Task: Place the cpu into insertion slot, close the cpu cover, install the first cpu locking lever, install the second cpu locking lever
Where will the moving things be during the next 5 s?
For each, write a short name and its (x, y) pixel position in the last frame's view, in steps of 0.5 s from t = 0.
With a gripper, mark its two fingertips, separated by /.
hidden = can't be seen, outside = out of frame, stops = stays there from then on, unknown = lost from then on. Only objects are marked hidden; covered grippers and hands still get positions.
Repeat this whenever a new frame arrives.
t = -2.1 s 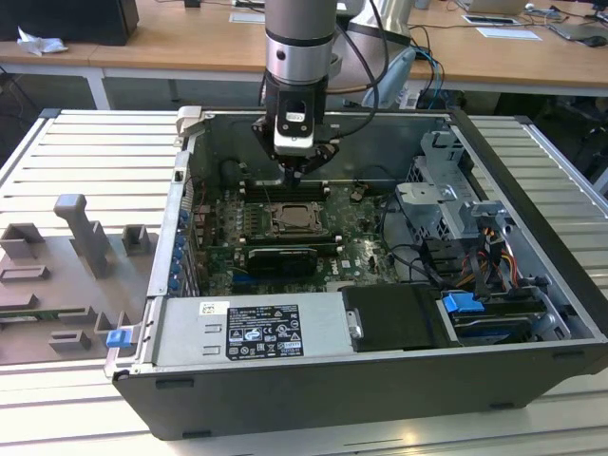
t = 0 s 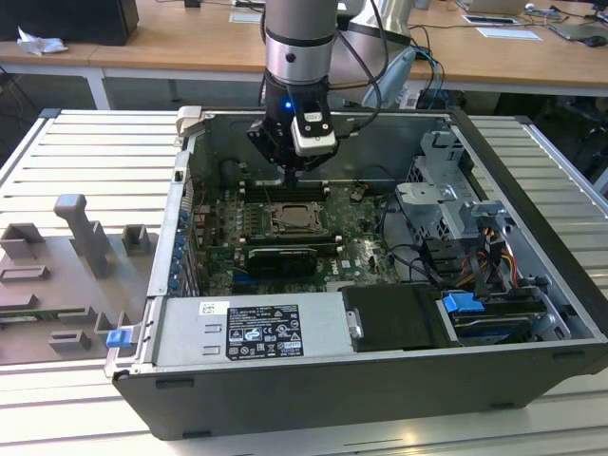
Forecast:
gripper: (291, 188)/(291, 188) (291, 188)/(290, 188) (290, 188)/(290, 188) (290, 188)/(290, 188) (290, 188)/(289, 188) (290, 188)/(289, 188) (289, 188)/(289, 188) (289, 188)/(289, 188) (289, 188)/(289, 188) (289, 188)/(289, 188) (277, 189)/(277, 189)

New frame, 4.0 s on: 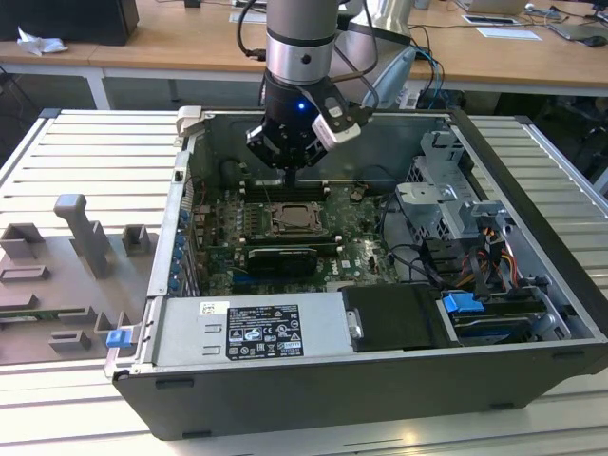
metal CPU locking lever: (265, 189) (265, 189) (265, 189) (265, 189) (265, 189) (265, 189) (265, 189) (265, 189) (268, 190) (276, 191) (283, 193)
gripper: (289, 188)/(289, 188) (289, 188)/(289, 188) (277, 189)/(277, 189) (276, 190)/(275, 190) (263, 190)/(262, 190) (253, 190)/(253, 190) (253, 184)/(253, 184) (253, 184)/(253, 184) (254, 183)/(254, 183) (261, 183)/(260, 184) (269, 184)/(269, 184)

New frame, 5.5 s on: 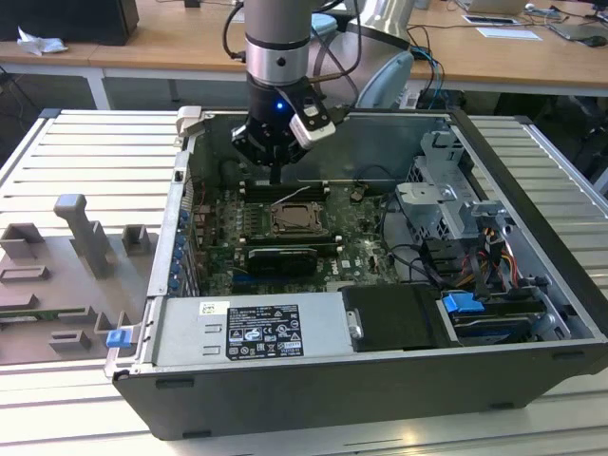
gripper: (276, 184)/(275, 184) (281, 184)/(281, 184) (285, 181)/(284, 181) (286, 185)/(286, 185) (288, 186)/(288, 186) (289, 188)/(289, 188) (290, 189)/(290, 189) (291, 189)/(290, 189) (293, 190)/(292, 190) (296, 191)/(295, 191) (297, 192)/(297, 192)

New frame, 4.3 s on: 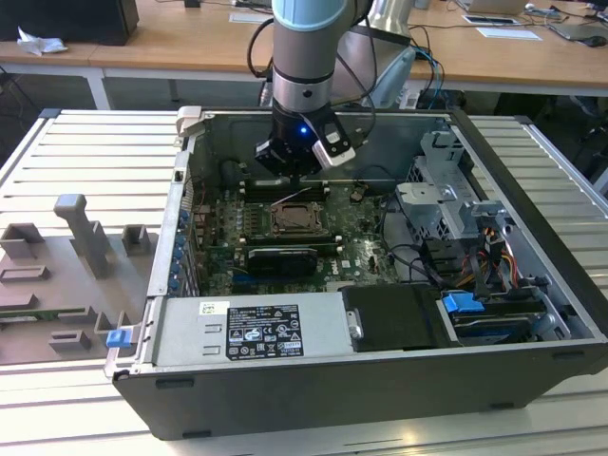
gripper: (295, 191)/(294, 191) (297, 192)/(297, 192) (298, 193)/(298, 193) (300, 194)/(300, 194) (302, 195)/(301, 195) (303, 197)/(302, 197) stops

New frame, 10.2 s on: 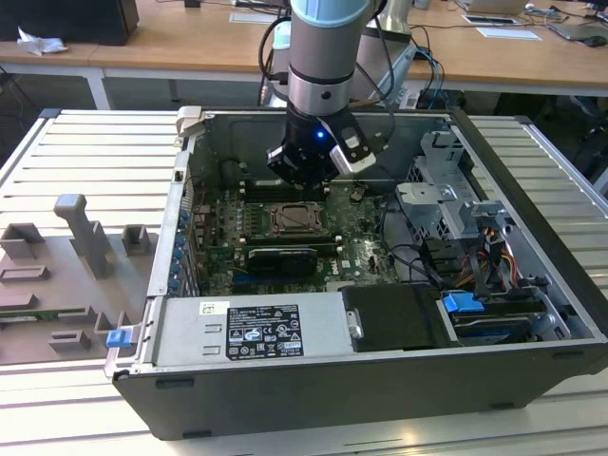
gripper: (306, 199)/(306, 199) (307, 201)/(306, 201) (307, 198)/(307, 198) (308, 204)/(308, 204) (309, 208)/(308, 208) (309, 215)/(309, 215) (305, 218)/(305, 218) (295, 221)/(294, 221) (287, 226)/(286, 226) (282, 227)/(282, 227) (280, 231)/(279, 231)

